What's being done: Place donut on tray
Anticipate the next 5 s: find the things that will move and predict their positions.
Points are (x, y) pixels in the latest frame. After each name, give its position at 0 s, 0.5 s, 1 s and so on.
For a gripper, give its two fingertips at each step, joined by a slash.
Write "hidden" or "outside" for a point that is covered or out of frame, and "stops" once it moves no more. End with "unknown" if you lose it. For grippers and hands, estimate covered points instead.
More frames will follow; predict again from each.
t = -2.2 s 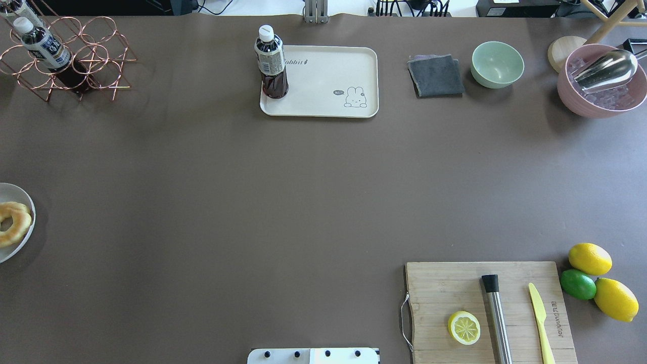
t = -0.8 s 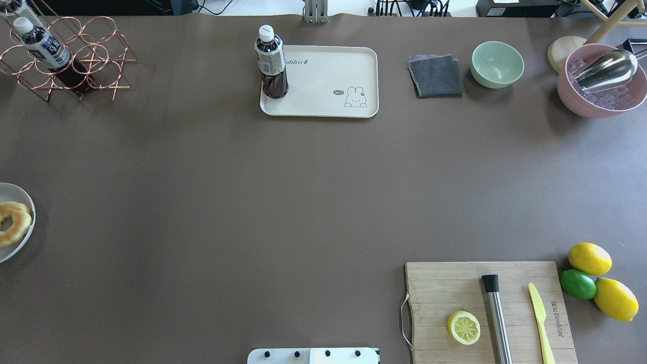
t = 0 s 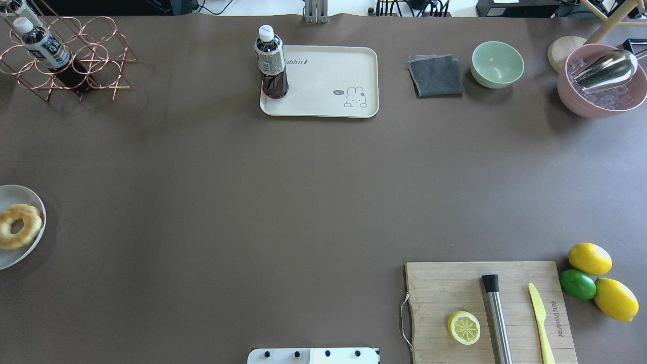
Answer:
white round plate: (2, 227) (13, 214) (52, 175) (137, 159) (232, 156) (312, 161) (354, 169) (373, 173) (377, 176) stops
golden ring donut: (17, 226) (29, 209) (69, 168) (152, 150) (244, 146) (320, 150) (361, 157) (378, 162) stops
robot's left gripper: outside outside (11, 172)/(11, 172) (88, 157)/(89, 157) (191, 156)/(192, 156) (265, 161)/(266, 161) (307, 172)/(308, 172) (326, 182)/(327, 181) stops
robot's right gripper: outside outside outside (628, 160)/outside (565, 160)/(598, 173) (499, 161)/(533, 179) (456, 167)/(487, 189) (411, 176)/(437, 199) (397, 191)/(413, 207) (410, 185)/(428, 203) (414, 197)/(434, 216)

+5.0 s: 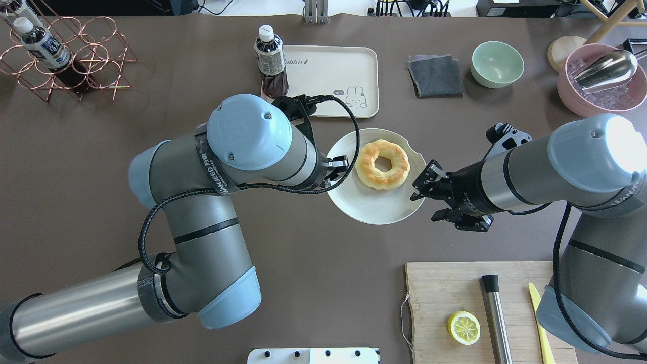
white round plate: (377, 177) (376, 176) (375, 176) (381, 165) (390, 135) (394, 106) (384, 77) (359, 65) (343, 71) (329, 80) (329, 80)
golden ring donut: (382, 164) (381, 164) (381, 164) (395, 144) (401, 118) (402, 94) (393, 67) (368, 56) (353, 64) (339, 74) (339, 74)
robot's left gripper: (328, 183)/(329, 183) (326, 183)/(328, 182) (327, 183)/(327, 182) (303, 186)/(315, 185) (222, 164)/(262, 164) (157, 153)/(197, 159) (125, 147)/(163, 153) (113, 136)/(151, 143) (108, 131)/(146, 137) (107, 130)/(146, 137) (87, 121)/(123, 126)
robot's right gripper: (413, 197)/(433, 216) (411, 202)/(428, 217) (413, 207)/(417, 212) (417, 202)/(418, 203) (427, 179)/(427, 180) (419, 142)/(420, 142) (413, 109)/(413, 110) (384, 97)/(385, 98) (353, 100)/(353, 101) (343, 101)/(350, 111) (376, 67)/(400, 94)

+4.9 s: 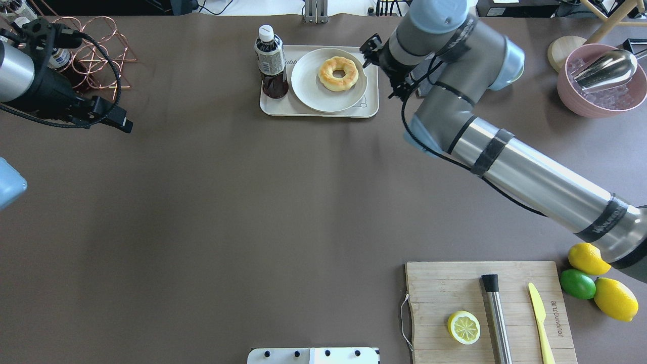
robot's left gripper: (95, 125)/(132, 129) (19, 93)/(54, 101) outside outside outside outside outside outside outside stops
robot's right gripper: (361, 74)/(382, 100) (482, 71)/(517, 89) (644, 102)/outside outside outside outside outside outside outside outside outside

